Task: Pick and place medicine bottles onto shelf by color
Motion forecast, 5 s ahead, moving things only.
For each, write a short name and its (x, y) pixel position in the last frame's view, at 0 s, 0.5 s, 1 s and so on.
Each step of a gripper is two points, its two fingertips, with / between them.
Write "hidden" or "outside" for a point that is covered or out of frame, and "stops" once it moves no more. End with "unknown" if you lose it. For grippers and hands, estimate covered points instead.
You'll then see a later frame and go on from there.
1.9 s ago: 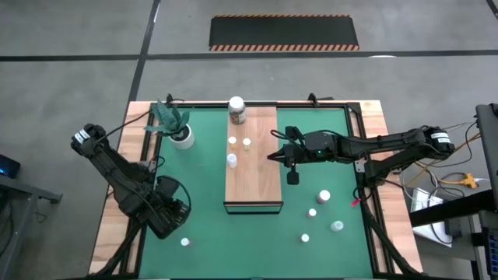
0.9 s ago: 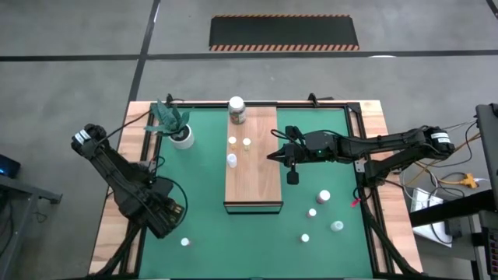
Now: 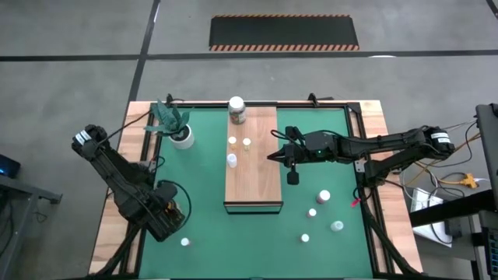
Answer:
brown bottle with yellow cap: (172, 208) (172, 208) (172, 208) (173, 208) (178, 206) (188, 202) (201, 191) (218, 177) (227, 180) (236, 183) (238, 183)
robot's left gripper: (161, 201)/(173, 212) (162, 204)/(175, 214) (157, 199)/(169, 210) (161, 202)/(170, 210) (162, 203)/(172, 209) (171, 200)/(181, 206) (187, 178)/(195, 186) (202, 169)/(210, 178) (215, 172)/(222, 182) (222, 173)/(230, 183) (222, 173)/(232, 185)

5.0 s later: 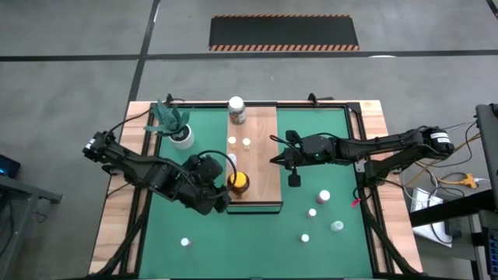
robot's left gripper: (222, 173)/(232, 185) (221, 180)/(228, 195) (224, 191)/(226, 207) (230, 190)/(231, 199) (229, 186)/(231, 194) (233, 191)/(233, 199) (226, 184)/(228, 192) (232, 194)/(233, 203) (227, 185)/(228, 193) (229, 192)/(229, 201) (225, 185)/(226, 193)
robot's right gripper: (269, 161)/(269, 161) (267, 160)/(267, 160) (249, 160)/(249, 160) (247, 170)/(247, 170) (252, 181)/(252, 181) (253, 171)/(253, 171) (257, 190)/(257, 190) (254, 180)/(254, 180) (254, 192)/(254, 192) (253, 178)/(253, 178) (250, 186)/(250, 186)

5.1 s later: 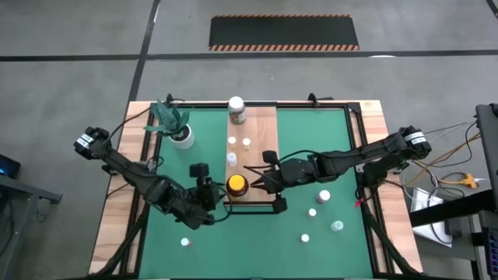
robot's left gripper: (224, 185)/(225, 193) (225, 194)/(225, 202) (220, 188)/(220, 196) (225, 185)/(225, 193) (225, 181)/(226, 189) (220, 180)/(220, 188) (224, 178)/(224, 186) (228, 167)/(229, 175) (227, 164)/(228, 173) (226, 164)/(227, 172) (224, 162)/(225, 170)
robot's right gripper: (251, 186)/(251, 186) (246, 189)/(246, 189) (247, 172)/(247, 172) (245, 180)/(245, 180) (248, 180)/(248, 180) (266, 171)/(266, 171) (300, 169)/(300, 169) (326, 183)/(330, 179) (319, 198)/(330, 189) (320, 200)/(329, 192) (320, 199)/(326, 194)

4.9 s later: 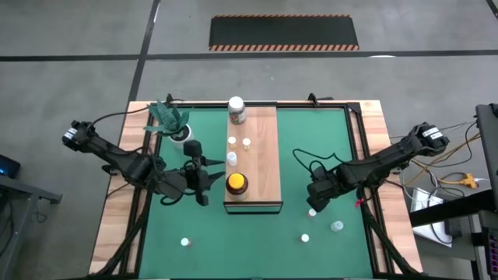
pink bottle with white cap: hidden hidden (286, 152) (271, 133) (265, 127) (264, 127) (264, 127) (258, 131) stops
robot's left gripper: (224, 162)/(225, 170) (219, 160)/(220, 168) (210, 156)/(210, 164) (202, 152)/(203, 160) (201, 151)/(202, 159) (201, 151)/(202, 159) (201, 151)/(202, 159) (202, 151)/(204, 159) (204, 151)/(206, 160) (218, 162)/(220, 171) (228, 168)/(230, 177)
robot's right gripper: (320, 199)/(326, 194) (314, 184)/(319, 178) (287, 152)/(292, 145) (270, 132)/(272, 124) (269, 129)/(271, 122) (266, 130)/(268, 118) (273, 115)/(274, 109) (266, 131)/(266, 131) (267, 132)/(267, 132) (264, 135)/(264, 135) (269, 140)/(269, 140)

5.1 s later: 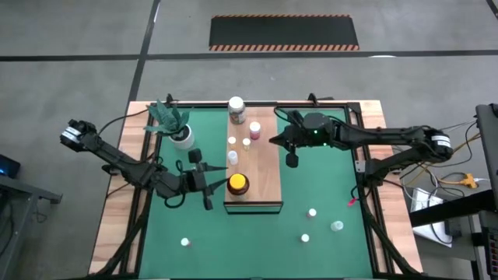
robot's right gripper: (269, 141)/(269, 141) (268, 142)/(268, 142) (267, 145)/(267, 145) (267, 148)/(267, 148) (267, 152)/(267, 152) (272, 152)/(272, 152) (261, 130)/(261, 130) (251, 120)/(251, 120) (256, 117)/(256, 117) (267, 121)/(267, 121) (269, 129)/(269, 129)

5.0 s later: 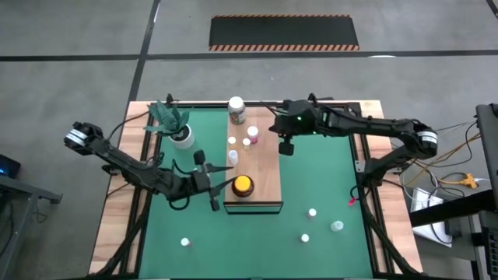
robot's left gripper: (234, 169)/(236, 177) (238, 172)/(241, 180) (236, 169)/(238, 177) (235, 167)/(238, 176) (235, 166)/(238, 175) (235, 166)/(238, 174) (234, 162)/(238, 174) (230, 157)/(235, 169) (225, 151)/(230, 163) stops
robot's right gripper: (269, 129)/(269, 129) (272, 130)/(272, 130) (271, 140)/(271, 140) (269, 144)/(269, 144) (269, 143)/(269, 142) (270, 147)/(270, 147) (268, 142)/(268, 142) (268, 139)/(268, 139) (266, 132)/(266, 132) (260, 139)/(260, 139) (258, 138)/(258, 138)

